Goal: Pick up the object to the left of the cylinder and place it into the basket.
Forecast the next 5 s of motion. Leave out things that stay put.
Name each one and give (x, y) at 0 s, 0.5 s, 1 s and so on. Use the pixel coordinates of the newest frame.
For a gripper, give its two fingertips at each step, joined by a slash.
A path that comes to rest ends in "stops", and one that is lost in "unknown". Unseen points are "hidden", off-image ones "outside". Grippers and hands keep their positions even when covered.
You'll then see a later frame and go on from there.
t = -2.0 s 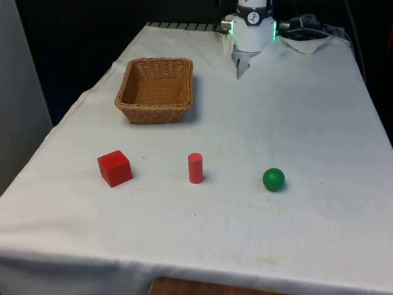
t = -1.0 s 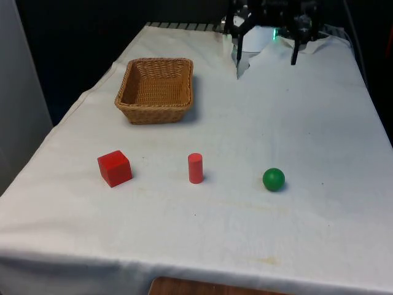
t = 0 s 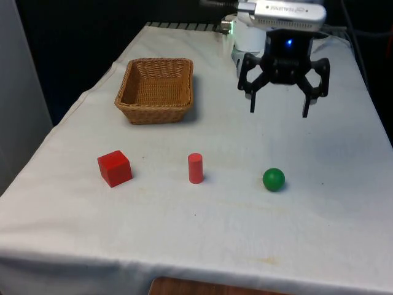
green ball: (274, 179) (274, 179) (274, 179) (274, 179) (272, 179) (271, 174) (273, 158) (271, 140) (265, 124) (255, 109) (239, 95)
black robot gripper: (252, 112)/(305, 117) (261, 140)/(313, 145) (263, 163)/(313, 170) (251, 177)/(298, 185) (251, 183)/(289, 190) (257, 182)/(283, 187) (258, 167)/(285, 171) (257, 148)/(283, 152) (251, 133)/(276, 137) (241, 117)/(266, 120) (225, 103)/(249, 107)

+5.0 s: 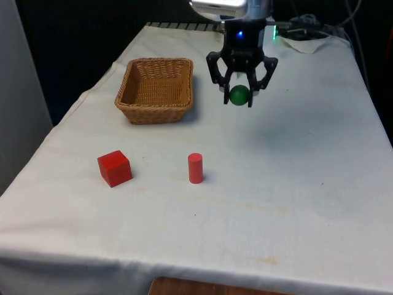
green ball: (239, 95) (221, 88) (204, 81) (188, 76) (172, 71) (163, 68) (157, 67) (159, 73) (160, 77) (161, 82) (162, 86)
black robot gripper: (225, 103)/(249, 107) (207, 96)/(230, 99) (191, 89)/(213, 92) (176, 83)/(197, 86) (160, 78)/(180, 81) (152, 75)/(171, 77) (147, 74)/(166, 77) (149, 79)/(167, 81) (150, 84)/(168, 86) (151, 88)/(169, 90) (151, 90)/(171, 92)

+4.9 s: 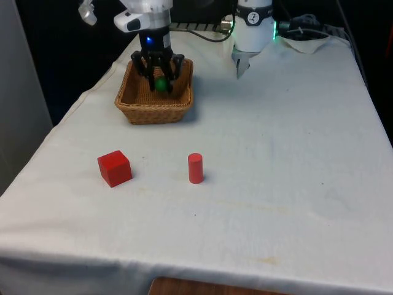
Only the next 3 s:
green ball: (161, 84) (165, 92) (174, 87) (176, 85) stops
black robot gripper: (152, 90)/(170, 92) (144, 87)/(176, 90) (143, 86)/(176, 89) (145, 84)/(179, 87) (149, 80)/(185, 82) (157, 81)/(195, 82) (163, 82)/(202, 84)

